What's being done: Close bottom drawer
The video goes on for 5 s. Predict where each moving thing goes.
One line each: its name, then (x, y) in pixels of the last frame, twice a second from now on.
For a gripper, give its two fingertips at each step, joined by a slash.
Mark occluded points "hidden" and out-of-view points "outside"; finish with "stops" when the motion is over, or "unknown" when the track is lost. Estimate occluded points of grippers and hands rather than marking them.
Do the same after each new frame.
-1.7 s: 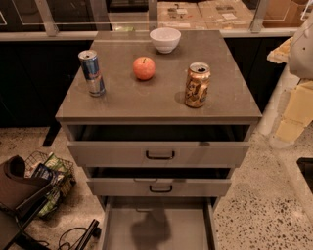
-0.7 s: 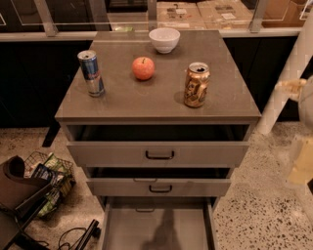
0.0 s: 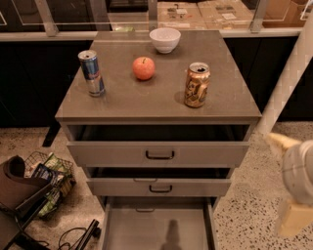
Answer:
robot gripper with yellow fingers: (267, 136)/(281, 234) (257, 155)/(274, 246) (254, 172)/(270, 248) (250, 189)/(265, 248) (239, 207)/(254, 248) (232, 217)/(246, 248) (227, 222)/(241, 248) (221, 231)/(232, 248) (212, 241)/(222, 248) (205, 248)/(214, 248) (202, 248)/(212, 248)

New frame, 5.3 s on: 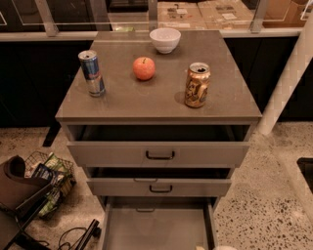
robot gripper with yellow fingers: (197, 247)/(207, 248) (192, 247)/(201, 248) (187, 248)/(195, 248) (184, 248)/(192, 248) (185, 248)/(193, 248) (185, 248)/(192, 248) (185, 248)/(190, 248) (184, 248)/(189, 248) (183, 248)/(187, 248) (182, 246)/(185, 248) (181, 240)/(184, 248)

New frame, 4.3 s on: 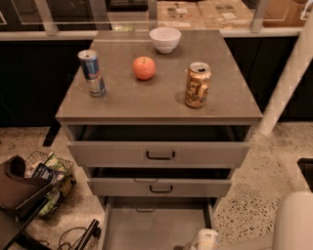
grey bottom drawer: (158, 230) (158, 227) (158, 225) (158, 222) (158, 219) (158, 217) stops
robot gripper with yellow fingers: (182, 248)/(186, 248) (181, 242)/(185, 248) (180, 237)/(184, 248) (179, 232)/(182, 248) (177, 226)/(181, 242) (177, 222)/(181, 236) (179, 220)/(182, 233) (181, 218)/(183, 230) (181, 218)/(183, 230) (184, 219)/(185, 230) (184, 219)/(186, 230)

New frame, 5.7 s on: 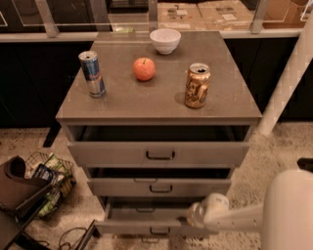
robot gripper with yellow fingers: (187, 216)/(189, 225) (186, 217)/(188, 226) (186, 218)/(188, 227) (189, 220)/(191, 230) (199, 226)/(201, 237) (205, 233)/(206, 244) (202, 240)/(204, 248) (196, 242)/(198, 248) (194, 237)/(196, 248) (190, 231)/(191, 247) (188, 229)/(188, 244)

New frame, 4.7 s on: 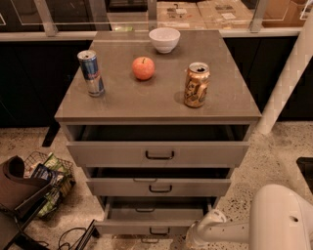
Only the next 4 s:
grey bottom drawer: (158, 215) (158, 213) (158, 211) (158, 209) (158, 207) stops
robot gripper with yellow fingers: (188, 229)/(188, 245) (188, 228)/(188, 244) (187, 224)/(187, 239) (185, 218)/(186, 232) (182, 214)/(184, 228) (180, 212)/(182, 225) (181, 212)/(183, 226) (180, 213)/(183, 227) (178, 214)/(184, 228)

